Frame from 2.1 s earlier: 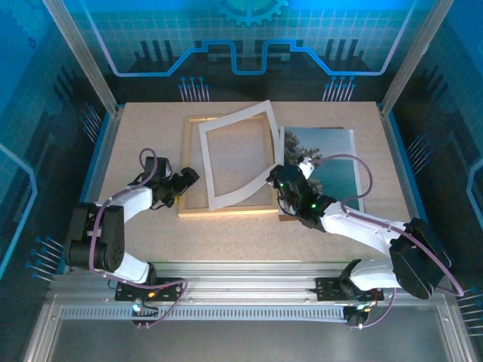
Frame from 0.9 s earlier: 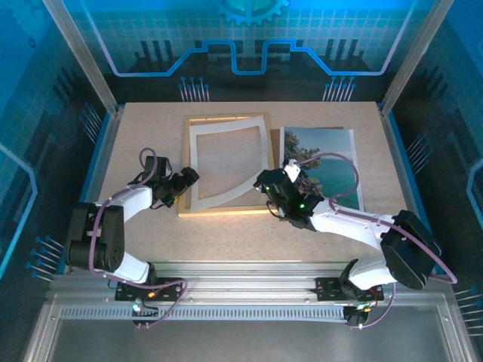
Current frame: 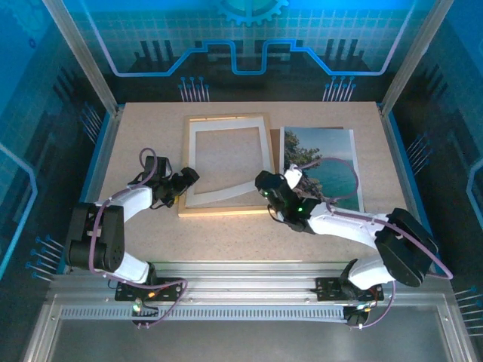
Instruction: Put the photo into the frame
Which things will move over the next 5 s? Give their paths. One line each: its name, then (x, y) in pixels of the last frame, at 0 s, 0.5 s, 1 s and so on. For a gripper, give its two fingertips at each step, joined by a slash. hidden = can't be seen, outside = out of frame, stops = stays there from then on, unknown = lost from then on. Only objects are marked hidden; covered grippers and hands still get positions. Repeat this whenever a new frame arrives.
robot's left gripper: (180, 196)/(196, 180) (179, 195)/(196, 179) (166, 186)/(182, 169) (171, 183)/(186, 167) (181, 187)/(196, 171) (177, 186)/(193, 170) (174, 182)/(191, 166) (191, 201)/(208, 186) (193, 212)/(212, 197) (193, 212)/(212, 197) (195, 205)/(214, 191)
robot's right gripper: (263, 174)/(271, 180) (275, 177)/(289, 186) (264, 168)/(278, 174) (257, 169)/(271, 174) (252, 171)/(267, 176) (258, 169)/(276, 173) (265, 167)/(284, 171) (265, 173)/(284, 177) (264, 173)/(281, 177) stops

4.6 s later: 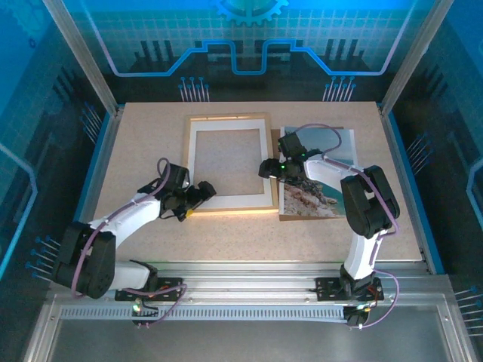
robot's left gripper: (194, 211)/(213, 196) (196, 204)/(215, 189) (192, 197)/(212, 184) (207, 169)/(227, 156) (281, 168)/(302, 163) (297, 185)/(319, 181) stops
robot's right gripper: (263, 174)/(280, 179) (263, 174)/(280, 179) (270, 172)/(287, 177) (317, 154)/(336, 162) (346, 158)/(364, 168) (347, 160)/(363, 171) (344, 159)/(359, 170) (343, 156)/(357, 167) (341, 156)/(353, 164) (346, 158)/(352, 162) (351, 159)/(352, 159)

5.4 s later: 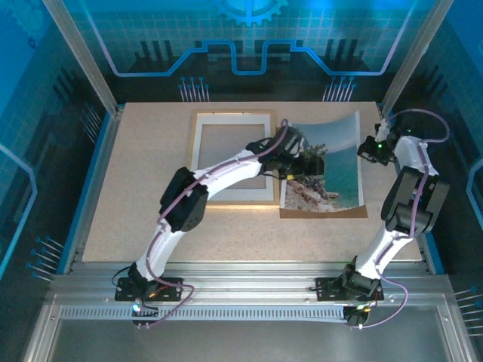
coastal photo with white back: (322, 164) (325, 152) (327, 139) (329, 130) (331, 130) (331, 131) (330, 135) (320, 134) (296, 147) (278, 160) (272, 164)
robot's left gripper: (298, 175)/(320, 172) (259, 156)/(282, 163) (271, 171)/(290, 192) (292, 171)/(309, 194) (292, 153)/(311, 174) (299, 158)/(309, 171) (307, 168)/(309, 170) (287, 143)/(287, 143) (252, 135)/(252, 135) (233, 154)/(233, 153) (224, 161)/(225, 161)
robot's right gripper: (358, 154)/(358, 154) (349, 134)/(349, 134) (344, 111)/(344, 111) (345, 109)/(345, 109) (344, 112)/(344, 112) (342, 112)/(342, 113) (341, 108)/(344, 113) (345, 94)/(350, 102) (322, 107)/(328, 114) (294, 162)/(304, 171) (278, 191)/(291, 204)

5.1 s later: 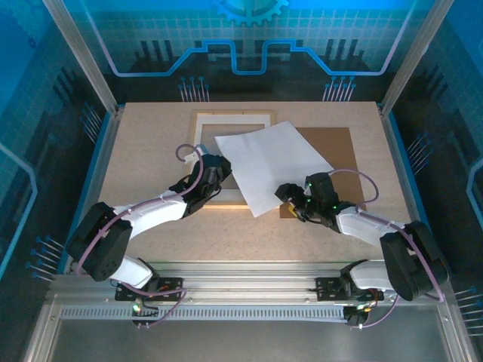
coastal photo with white back: (271, 164) (271, 164) (269, 164) (266, 160) (266, 159) (266, 158) (260, 143) (229, 130) (205, 152) (212, 165) (222, 158)
robot's left gripper: (225, 162)/(225, 162) (225, 163)/(225, 163) (224, 162)/(224, 162) (224, 170)/(224, 169) (222, 173)/(223, 172) (206, 184)/(220, 167) (168, 181)/(181, 161) (157, 188)/(168, 167) (151, 192)/(161, 170) stops
robot's right gripper: (277, 194)/(289, 207) (276, 188)/(285, 202) (275, 187)/(283, 201) (277, 176)/(284, 189) (279, 180)/(280, 183) (283, 173)/(283, 173) (274, 136)/(274, 136) (233, 114)/(233, 114) (224, 144)/(224, 144) (238, 164)/(238, 164) (251, 162)/(251, 162)

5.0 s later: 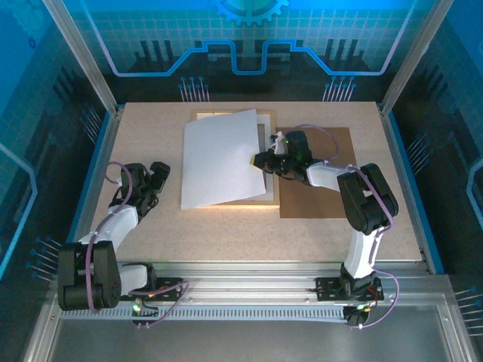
coastal photo with white back: (222, 158) (227, 161) (229, 162) (229, 164) (227, 162) (232, 155) (241, 152) (238, 155) (233, 155) (227, 150) (220, 136)
robot's left gripper: (155, 192)/(165, 170) (156, 191)/(166, 169) (157, 191)/(167, 169) (157, 191)/(167, 169) (160, 192)/(169, 170) (163, 193)/(173, 172) stops
robot's right gripper: (251, 162)/(251, 162) (258, 164)/(258, 164) (261, 167)/(263, 168) (261, 172)/(264, 173) (256, 158)/(263, 164) (263, 157)/(263, 157) (273, 154)/(274, 155) (269, 157)/(270, 158) (260, 157)/(261, 158) (258, 154)/(259, 154) (254, 146)/(254, 146)

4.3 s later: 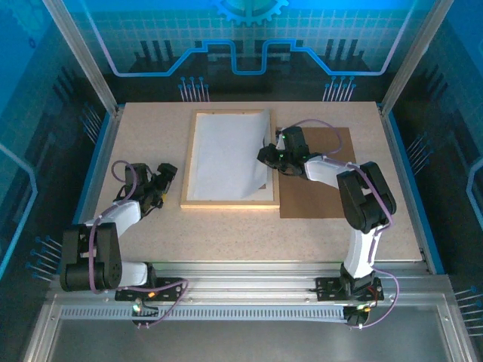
coastal photo with white back: (230, 155) (223, 141) (215, 127) (210, 127) (209, 137) (216, 150) (225, 151) (230, 154) stops
robot's left gripper: (165, 193)/(174, 172) (166, 194)/(175, 173) (164, 192)/(173, 171) (145, 190)/(152, 167) (143, 195)/(150, 172) (150, 195)/(156, 173) (157, 197)/(165, 175) stops
robot's right gripper: (258, 156)/(259, 157) (256, 148)/(257, 148) (248, 132)/(248, 132) (225, 113)/(225, 113) (232, 134)/(232, 134) (244, 151)/(244, 151) (256, 152)/(256, 153) (260, 159)/(261, 159) (258, 159)/(260, 160) (255, 157)/(263, 163) (261, 148)/(282, 155)

